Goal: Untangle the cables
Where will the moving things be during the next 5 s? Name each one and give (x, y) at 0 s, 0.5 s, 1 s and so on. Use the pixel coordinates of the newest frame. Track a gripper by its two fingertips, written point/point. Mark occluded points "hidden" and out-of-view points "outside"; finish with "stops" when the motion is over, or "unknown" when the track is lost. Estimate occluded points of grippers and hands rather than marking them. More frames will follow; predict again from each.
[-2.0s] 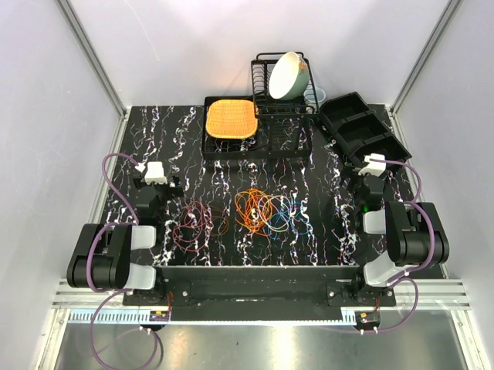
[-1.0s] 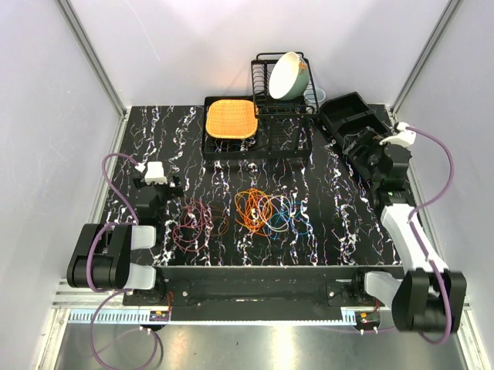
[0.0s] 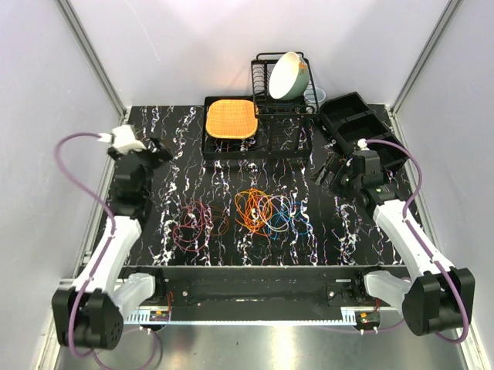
white cable: (273, 212) (273, 212) (273, 212) (273, 212) (274, 211) (281, 192) (278, 161) (259, 178) (252, 165) (248, 158) (252, 165)
blue cable: (286, 217) (286, 217) (286, 217) (286, 217) (286, 217) (285, 214) (279, 198) (278, 191) stops
left gripper: (130, 133)/(161, 140) (173, 154)/(191, 172) (242, 178)/(245, 204) (265, 185)/(264, 211) (265, 194)/(264, 209) (269, 180)/(268, 186) (265, 156)/(263, 161) (250, 172)/(248, 177) (238, 151)/(237, 155) (231, 138)/(230, 142) (233, 143)/(231, 146)
right gripper: (313, 180)/(333, 156) (309, 191)/(328, 165) (306, 208)/(321, 179) (306, 216)/(318, 189) (305, 216)/(316, 188) (304, 210)/(316, 182) (304, 189)/(320, 161) (298, 182)/(318, 155) (283, 186)/(305, 160) (274, 190)/(295, 164) (279, 192)/(289, 164)

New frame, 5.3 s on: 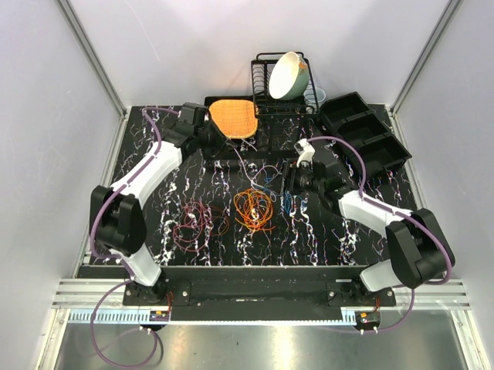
white cable: (254, 168) (255, 167) (261, 162) (277, 155) (291, 138) (335, 87) (353, 90) (352, 93) (360, 94) (349, 95) (341, 100)
blue cable: (278, 193) (278, 193) (278, 193) (280, 195) (283, 192) (294, 202) stops
left gripper: (234, 145)/(232, 148) (235, 144)/(233, 147) (243, 147)/(242, 150) (269, 161)/(267, 166) (269, 172)/(269, 185) (262, 180)/(265, 199) (233, 173)/(240, 198) (196, 177)/(204, 204) (181, 183)/(189, 210) (179, 185)/(187, 213) (178, 186)/(186, 214)
right gripper: (282, 193)/(286, 164) (283, 193)/(286, 174) (281, 175)/(283, 166) (273, 123)/(275, 119) (298, 81)/(299, 78) (321, 29)/(323, 25) (349, 38)/(351, 34) (367, 46)/(369, 42) (365, 52)/(367, 47) (357, 51)/(357, 47) (350, 62)/(350, 58)

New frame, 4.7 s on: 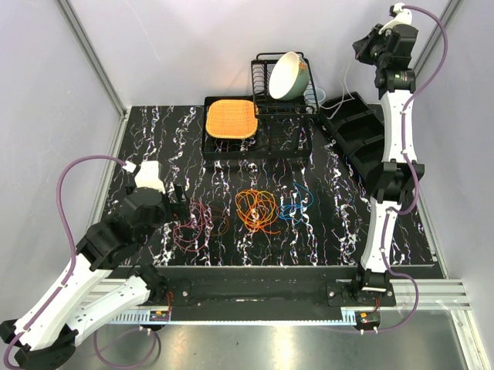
white cable: (340, 95) (342, 103) (348, 109) (342, 107) (338, 110) (340, 114) stops
left gripper: (178, 186)/(186, 214) (178, 186)/(186, 214) (178, 186)/(186, 214) (178, 186)/(186, 214) (178, 186)/(186, 214) (178, 187)/(185, 214) (178, 186)/(186, 214) (186, 184)/(194, 212) (217, 181)/(222, 206) (244, 186)/(244, 205) (252, 191)/(251, 200)
right gripper: (354, 50)/(354, 45) (348, 69)/(348, 65) (341, 91)/(342, 87) (334, 93)/(335, 90) (331, 94)/(332, 91) (341, 110)/(344, 102) (347, 100)/(359, 78) (355, 87)/(375, 61) (354, 118)/(382, 94) (339, 141)/(371, 119) (335, 149)/(366, 126)

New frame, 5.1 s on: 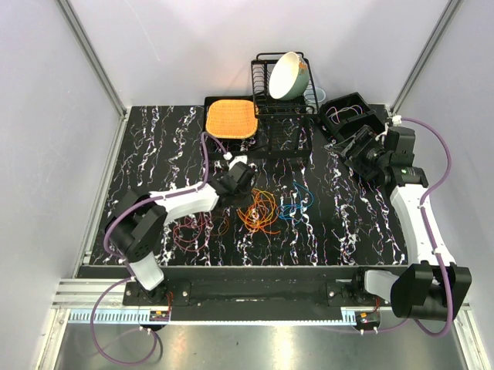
yellow cable: (256, 209) (253, 199) (247, 186) (242, 177) (221, 144) (221, 194) (218, 194) (217, 198) (216, 202) (216, 203) (217, 196)
orange cable: (256, 212) (258, 209) (259, 203) (258, 203) (254, 204) (248, 214) (247, 215) (246, 216) (246, 216) (245, 217) (247, 209)
left gripper: (253, 193)/(252, 199) (247, 165)/(245, 169) (223, 160)/(221, 165) (209, 140)/(208, 144) (172, 82)/(169, 86) (202, 163)/(200, 167) (194, 159)/(193, 164) (191, 167)/(190, 172) (188, 176)/(186, 180) stops
right gripper: (334, 150)/(365, 127) (325, 149)/(357, 127) (300, 154)/(332, 129) (273, 175)/(299, 148) (276, 166)/(305, 140) (271, 174)/(297, 148) (254, 200)/(267, 173) (245, 208)/(258, 182) (236, 216)/(248, 190) (237, 218)/(244, 203) (235, 190)/(238, 184)

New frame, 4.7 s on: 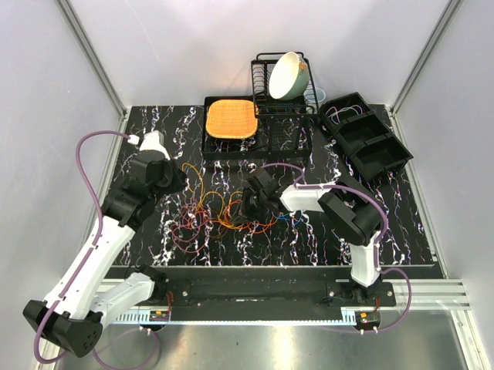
yellow cable: (216, 203) (217, 188) (252, 140) (249, 152) (270, 126) (275, 135) (271, 188) (266, 224) (259, 234) (256, 236) (252, 238)
orange cable: (245, 217) (249, 201) (249, 196) (253, 202) stops
left gripper: (187, 178)/(185, 183) (194, 177)/(191, 181) (208, 170)/(206, 175) (205, 160)/(222, 178) (218, 173)/(239, 197) (233, 180)/(251, 203) (237, 185)/(250, 209) (230, 193)/(238, 221) (226, 196)/(231, 226) stops
right gripper: (239, 217)/(242, 210) (231, 163)/(233, 158) (254, 114)/(255, 110) (248, 117)/(250, 113) (273, 81)/(275, 77) (280, 100)/(282, 95) (276, 160)/(278, 155) (273, 206)/(274, 198) (269, 228)/(270, 216) (268, 234)/(268, 215) (268, 240)/(266, 214)

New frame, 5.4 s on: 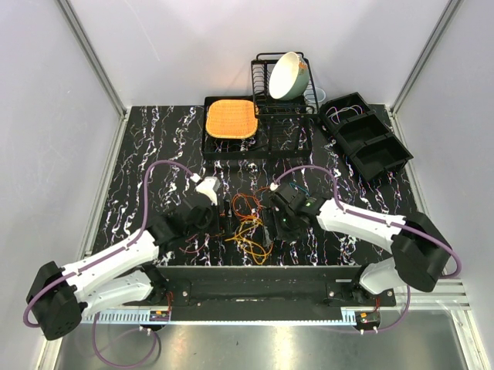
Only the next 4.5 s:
yellow cable: (250, 240) (250, 241) (249, 243) (248, 245) (248, 245) (251, 237) (256, 223) (261, 208) (283, 157) (331, 112)
left gripper: (227, 201)/(230, 230) (228, 201)/(231, 230) (228, 203)/(230, 231) (226, 204)/(228, 232) (226, 205)/(227, 233) (223, 201)/(226, 228) (218, 194)/(225, 220) (213, 188)/(223, 212) (190, 190)/(203, 211) (188, 192)/(199, 214)
right gripper: (267, 244)/(265, 214) (259, 248)/(254, 218) (253, 252)/(245, 226) (251, 252)/(242, 231) (252, 250)/(245, 236) (256, 239)/(251, 229) (264, 222)/(260, 214) (271, 204)/(269, 198) (300, 154)/(299, 148) (347, 105)/(348, 99)

